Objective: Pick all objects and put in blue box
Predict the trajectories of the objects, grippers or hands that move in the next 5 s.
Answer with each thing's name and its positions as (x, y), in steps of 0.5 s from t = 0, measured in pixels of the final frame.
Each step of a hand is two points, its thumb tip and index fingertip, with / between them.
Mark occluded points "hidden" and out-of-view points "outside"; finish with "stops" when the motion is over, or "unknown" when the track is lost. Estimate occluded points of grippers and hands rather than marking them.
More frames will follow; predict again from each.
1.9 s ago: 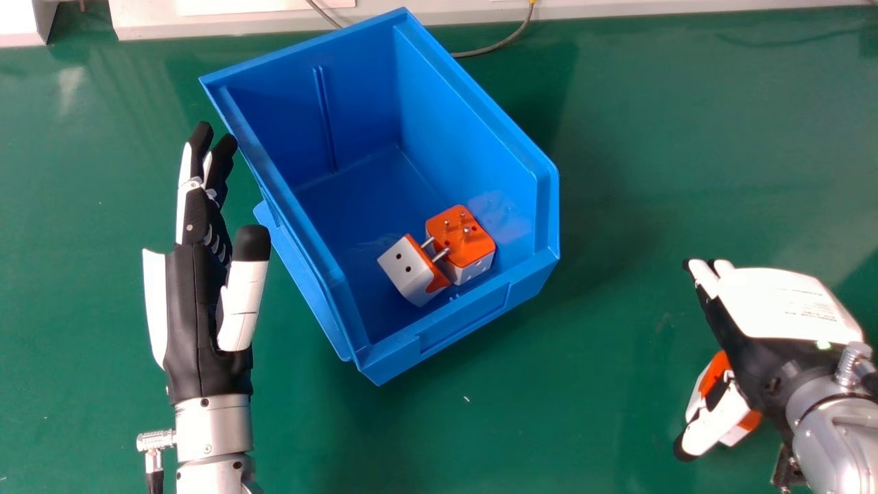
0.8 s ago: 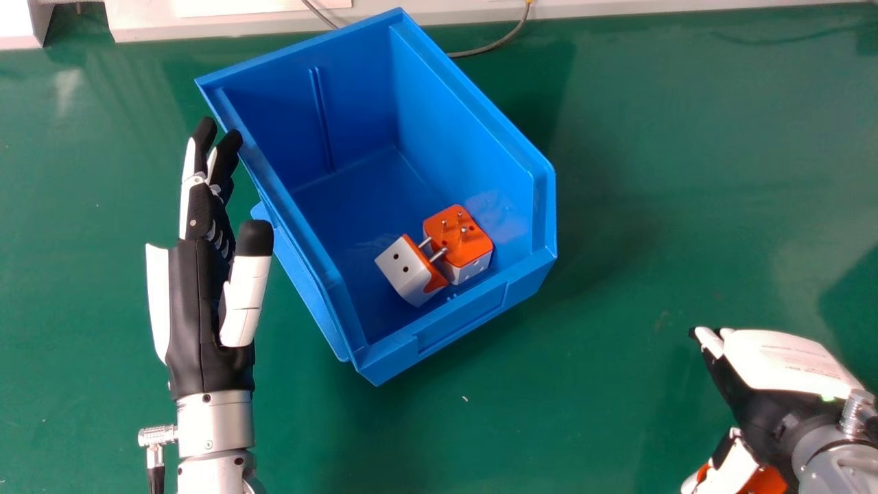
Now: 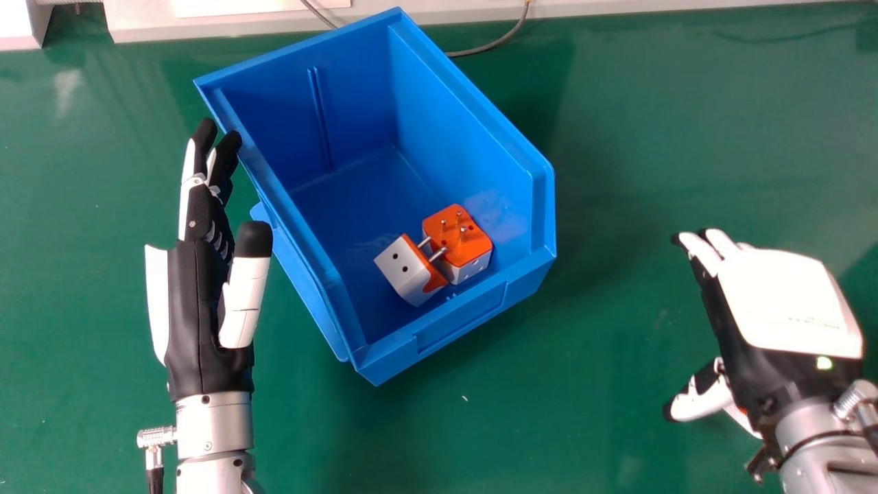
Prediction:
orange and white plug adapter: (759, 397) (760, 394) (760, 394) (760, 394) (760, 394) (760, 394) (760, 394) (755, 392) (742, 391) (731, 392) (730, 398)
right robot hand: (669, 412)/(678, 239) (661, 386)/(661, 247) (719, 392)/(733, 226) (707, 424)/(750, 252) (696, 456)/(767, 277) (704, 462)/(762, 289) (712, 468)/(756, 301) (711, 469)/(740, 314) (700, 456)/(722, 324) (694, 440)/(715, 331) (689, 431)/(713, 347)

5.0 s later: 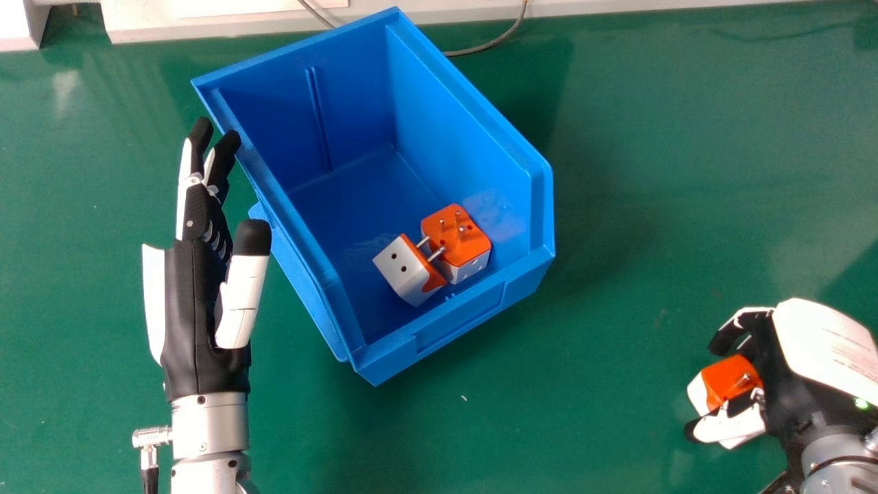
orange and white plug adapter: (730, 398) (726, 386) (730, 361) (713, 269) (641, 129) (473, 48) (441, 120) (413, 176) (406, 162) (398, 148) (391, 138)
orange and white plug adapter: (458, 244) (458, 244) (458, 244) (458, 244) (458, 243) (460, 240) (459, 239) (459, 238) (463, 235) (466, 232) (469, 229)
left robot hand: (254, 225)/(232, 136) (254, 225)/(232, 136) (255, 225)/(232, 136) (257, 220)/(232, 132) (255, 218)/(229, 129) (257, 214)/(230, 125) (256, 208)/(228, 119) stops
right robot hand: (689, 431)/(713, 347) (685, 409)/(708, 339) (685, 383)/(711, 312) (658, 301)/(686, 214) (586, 180)/(604, 66) (432, 119)/(423, 0) (419, 180)/(392, 86) (407, 226)/(365, 145) (396, 217)/(352, 93) (386, 209)/(340, 41) (391, 202)/(361, 0)

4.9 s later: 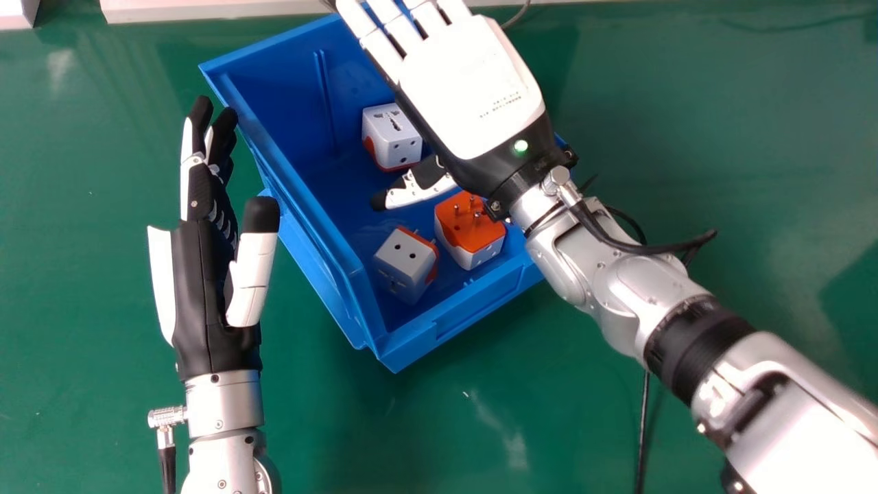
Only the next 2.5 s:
left robot hand: (261, 203)/(229, 114) (258, 212)/(229, 123) (257, 221)/(230, 131) (262, 228)/(237, 137) (265, 235)/(244, 143) (268, 242)/(247, 151)
right robot hand: (377, 202)/(329, 0) (444, 206)/(489, 0) (508, 206)/(621, 20) (563, 195)/(639, 118) (613, 187)/(654, 197) (637, 187)/(660, 199)

